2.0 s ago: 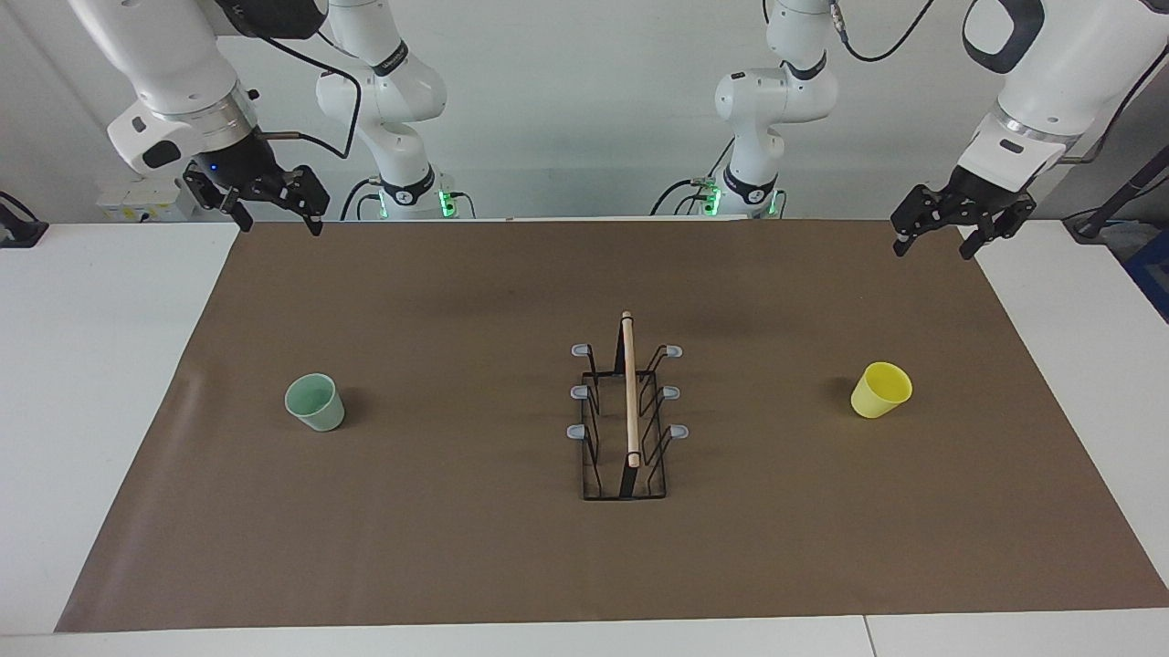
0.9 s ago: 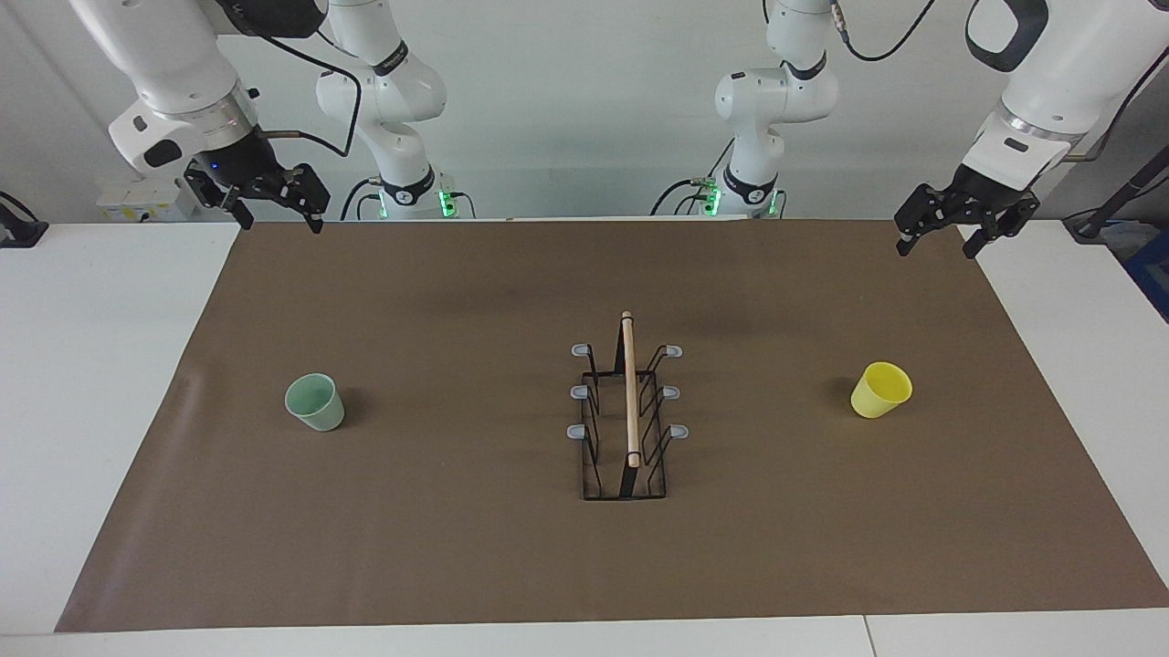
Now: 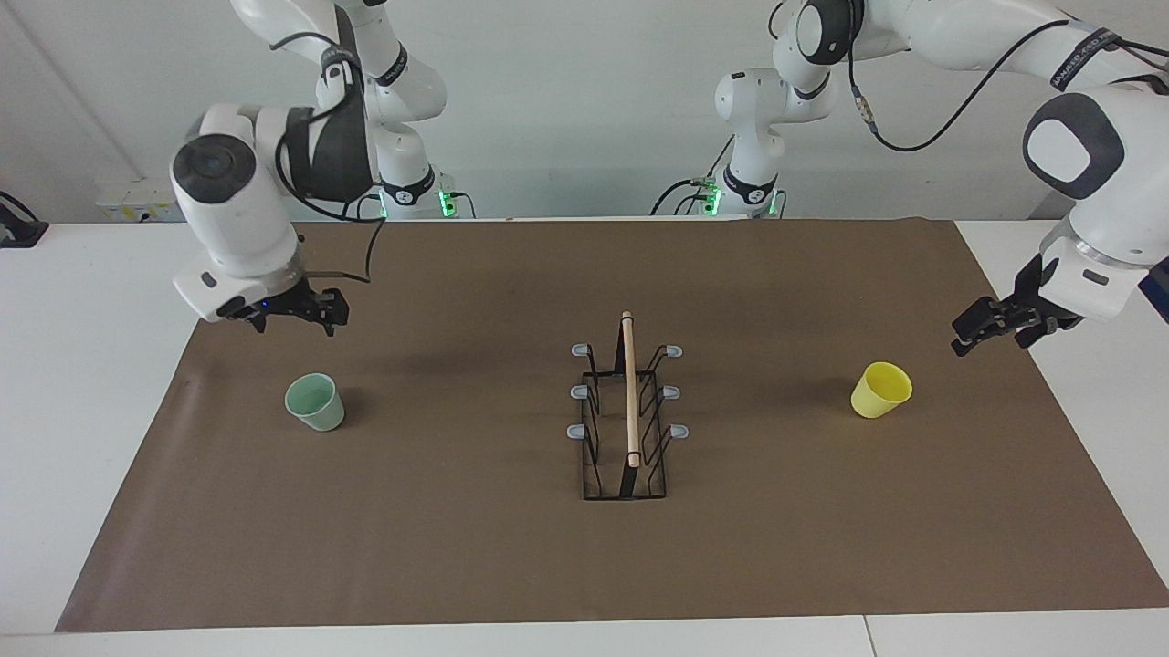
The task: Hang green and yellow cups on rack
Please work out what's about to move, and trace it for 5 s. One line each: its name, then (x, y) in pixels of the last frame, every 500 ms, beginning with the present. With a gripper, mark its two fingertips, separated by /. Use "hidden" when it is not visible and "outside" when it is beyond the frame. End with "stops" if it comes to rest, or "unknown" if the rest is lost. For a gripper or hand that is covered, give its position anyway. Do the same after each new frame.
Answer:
green cup: (314, 401) (314, 401) (314, 401) (310, 401) (310, 401) (310, 401) (310, 401) (307, 401) (312, 401) (329, 390) (368, 385)
robot's left gripper: (963, 350)/(1021, 342) (980, 390)/(1014, 368) (974, 415)/(979, 378) (966, 415)/(943, 373) (944, 401)/(908, 361) (929, 396)/(889, 361) (915, 398)/(872, 366) (904, 414)/(859, 384) (889, 422)/(843, 393) (883, 423)/(852, 405) (906, 430)/(872, 411)
robot's right gripper: (267, 331)/(330, 334) (288, 395)/(346, 379) (316, 425)/(339, 383) (332, 427)/(336, 380) (337, 416)/(343, 372) (329, 418)/(333, 375) (317, 426)/(320, 383) (306, 425)/(309, 391) (308, 423)/(317, 392) (314, 403)/(336, 376) (346, 396)/(377, 371)

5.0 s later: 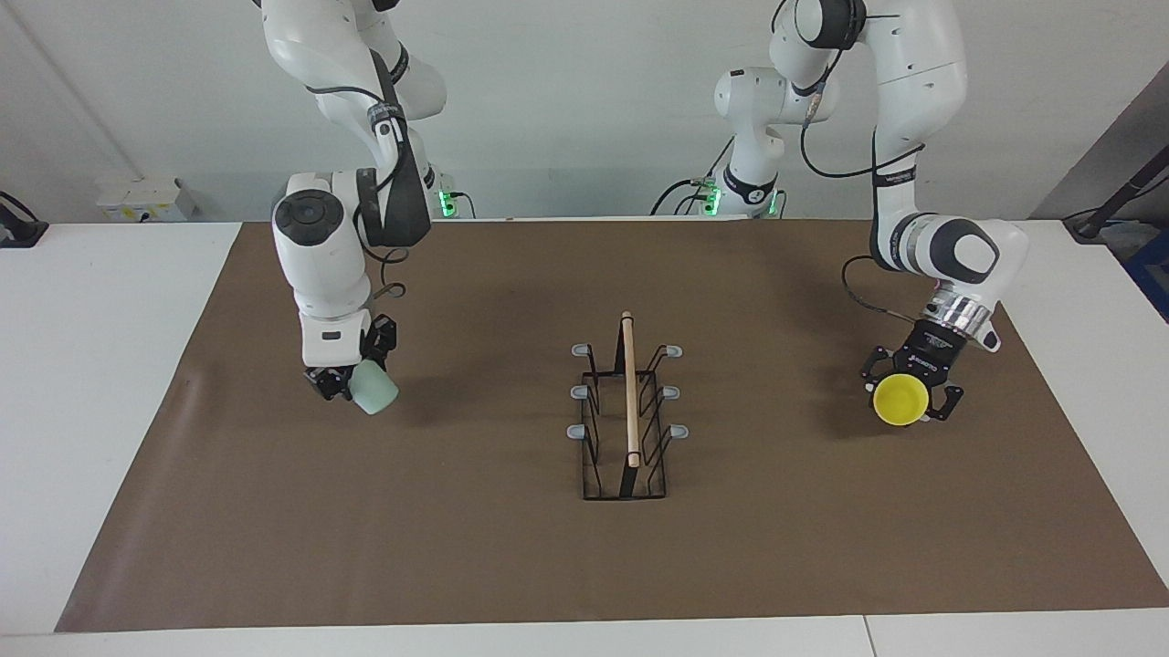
green cup: (369, 385) (404, 369) (438, 350) (468, 315) (510, 297) (548, 300) (560, 312) (563, 319) (566, 326) (571, 330) (573, 338)
yellow cup: (900, 398) (913, 374) (894, 350) (865, 332) (838, 324) (810, 323) (781, 322) (752, 321) (723, 320) (702, 326) (692, 339)
robot's left gripper: (906, 429)/(873, 411) (928, 410)/(894, 389) (917, 387)/(888, 366) (888, 370)/(868, 348) (863, 360)/(848, 337) (839, 358)/(833, 336) (796, 355)/(799, 336) (754, 354)/(766, 335) (735, 354)/(753, 335) (718, 353)/(736, 336) (708, 369)/(726, 351)
robot's right gripper: (347, 396)/(378, 371) (387, 381)/(422, 354) (432, 379)/(462, 345) (456, 342)/(484, 305) (524, 315)/(550, 280) (555, 329)/(578, 294) (570, 330)/(591, 295) (579, 347)/(598, 312) (571, 352)/(592, 318) (572, 354)/(593, 320) (573, 361)/(594, 328)

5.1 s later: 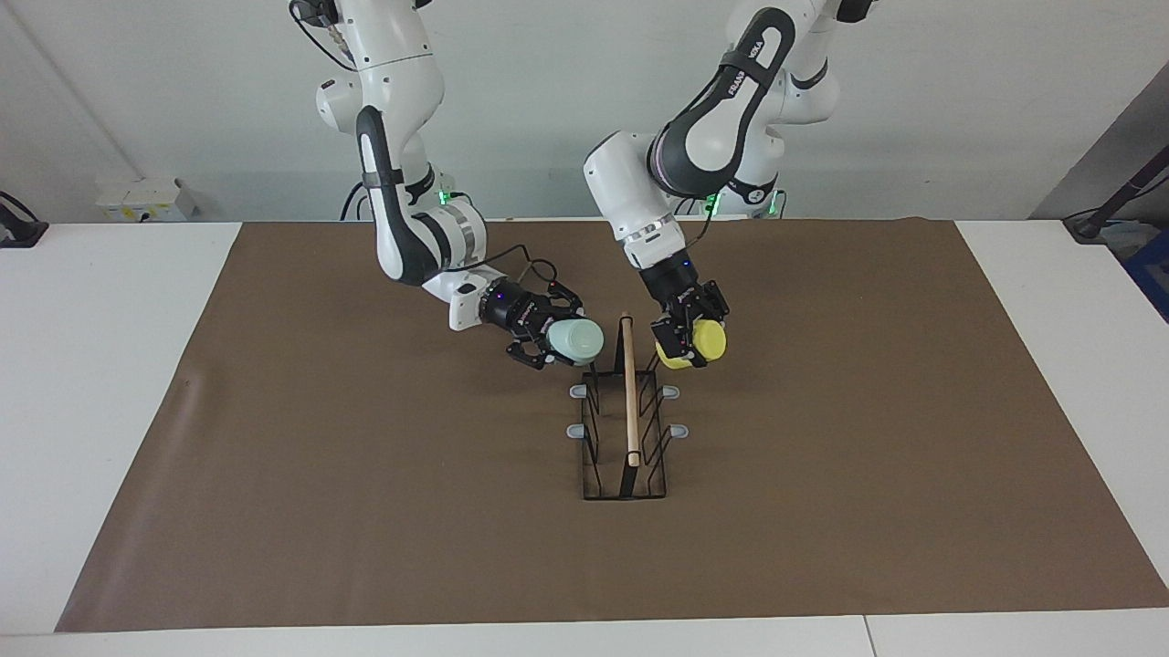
green cup: (574, 339) (590, 363) stops
yellow cup: (690, 341) (678, 347) (676, 345) (666, 364) stops
robot's left gripper: (707, 371)/(725, 352) (691, 374)/(709, 355) (687, 372)/(707, 354) (677, 371)/(707, 342) (690, 362)/(723, 330) (730, 365)/(769, 331) (782, 353)/(833, 329) (844, 296)/(903, 288) (894, 245)/(958, 241) (897, 230)/(963, 227) (890, 228)/(955, 227)
robot's right gripper: (573, 362)/(594, 329) (565, 367)/(594, 321) (563, 368)/(592, 321) (497, 387)/(536, 344) (401, 389)/(444, 349) (298, 397)/(344, 358) (238, 400)/(292, 361) (264, 394)/(321, 359) (312, 357)/(370, 332) (309, 276)/(377, 267) (236, 233)/(301, 231)

